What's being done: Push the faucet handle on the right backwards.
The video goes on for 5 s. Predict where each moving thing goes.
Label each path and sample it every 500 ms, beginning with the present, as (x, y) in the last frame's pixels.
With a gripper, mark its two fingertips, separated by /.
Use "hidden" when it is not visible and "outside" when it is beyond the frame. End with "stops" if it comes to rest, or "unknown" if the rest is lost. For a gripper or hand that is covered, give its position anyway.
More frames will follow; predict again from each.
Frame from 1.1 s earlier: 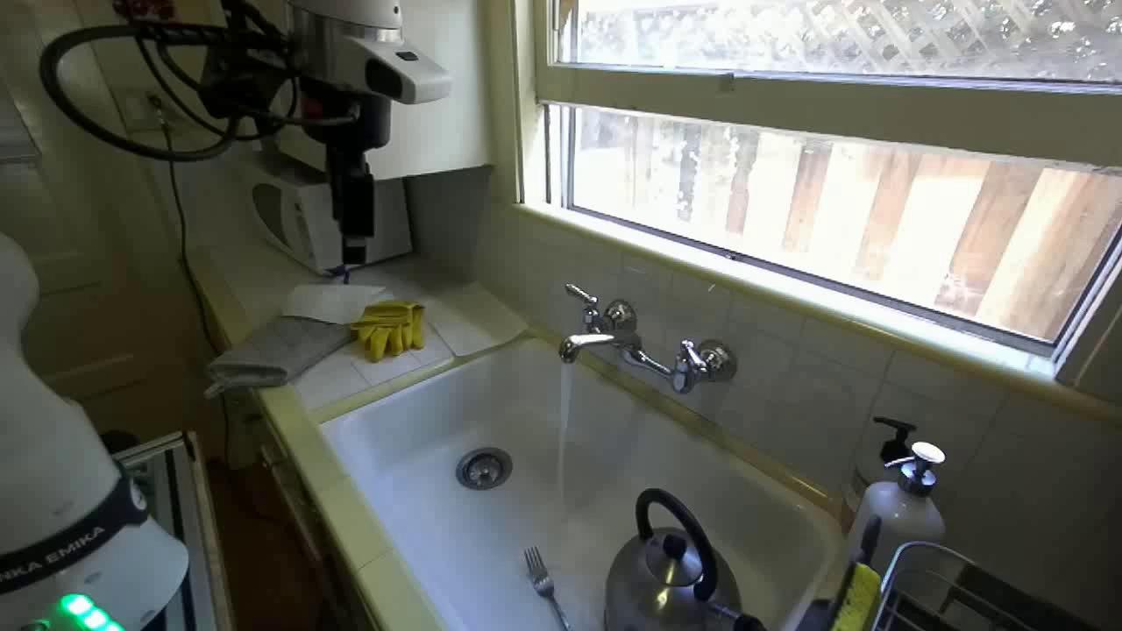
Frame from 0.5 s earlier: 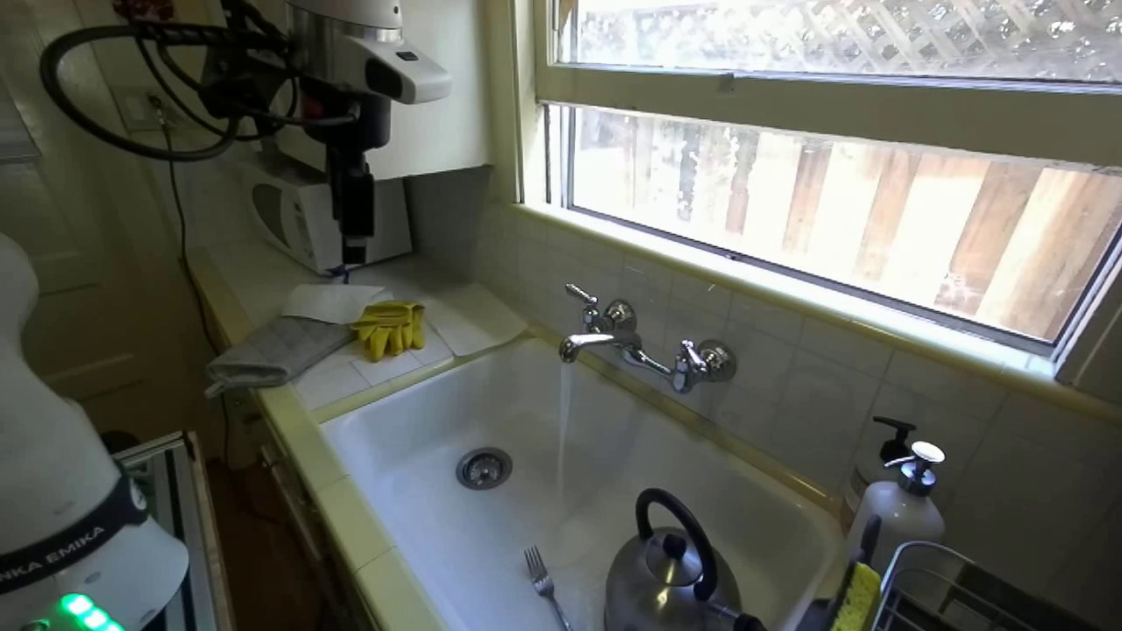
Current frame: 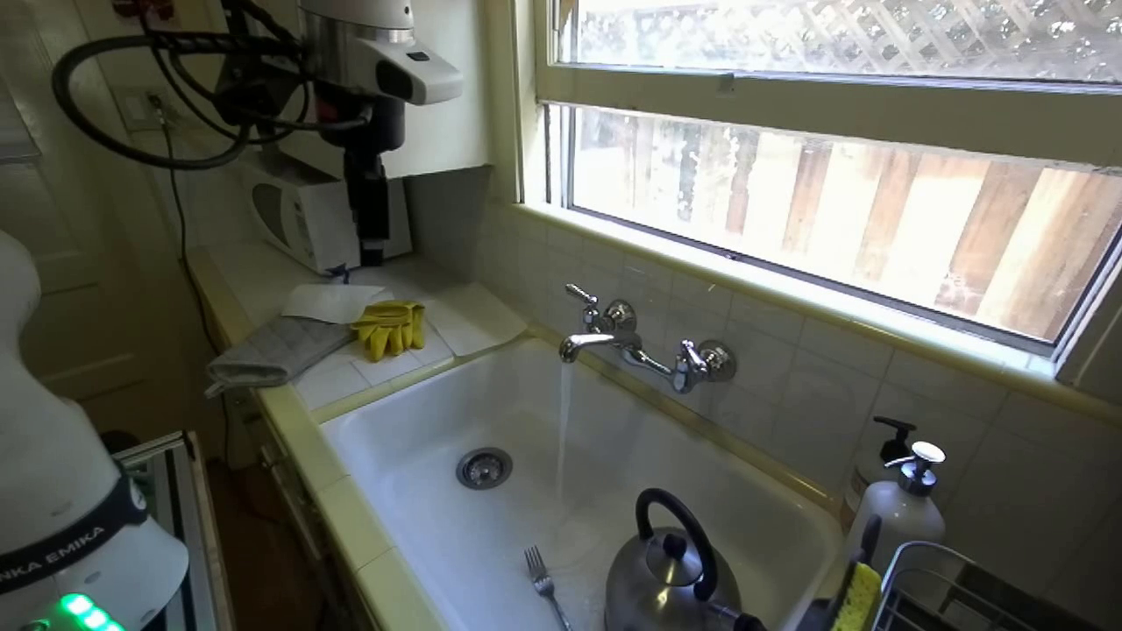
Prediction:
gripper: (376, 268)/(367, 228) (496, 290)/(483, 253) (560, 315)/(549, 279) (579, 329)/(570, 291) (592, 339)/(590, 301) (627, 366)/(622, 328) (654, 388)/(646, 348) (655, 386)/(646, 346) (678, 396)/(665, 356) (697, 413)/(679, 372) (712, 415)/(690, 375)

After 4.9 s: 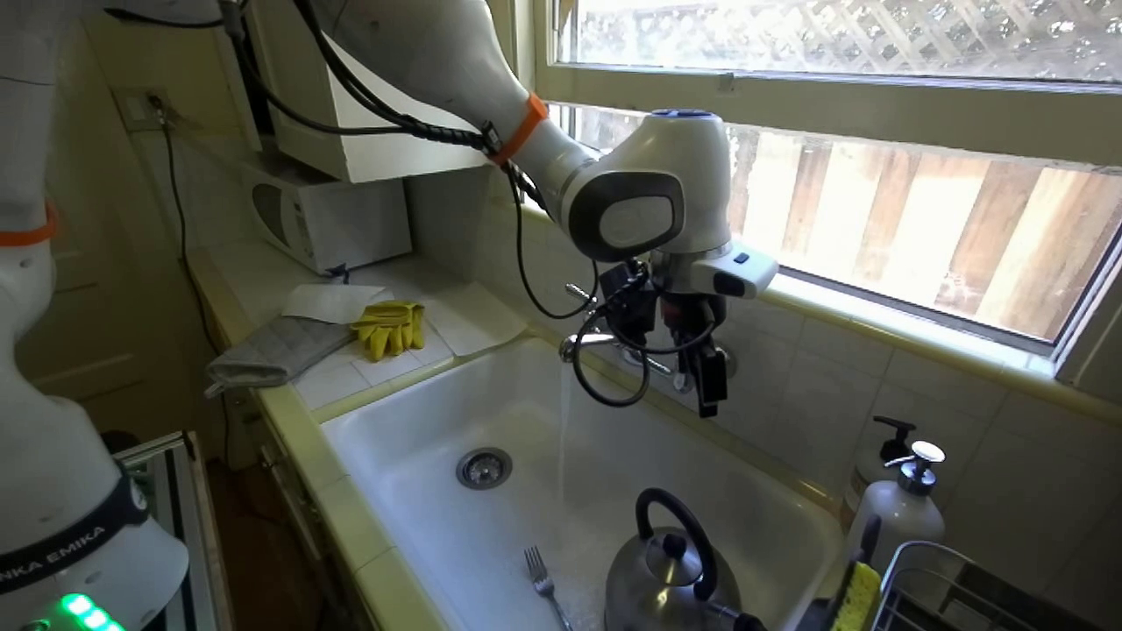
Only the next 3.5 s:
gripper: (707, 415)/(686, 375) (732, 413)/(704, 374) (738, 413)/(707, 375) (739, 413)/(707, 375) (738, 402)/(703, 365) (718, 384)/(680, 348) (676, 355)/(638, 323) (639, 329)/(600, 300)

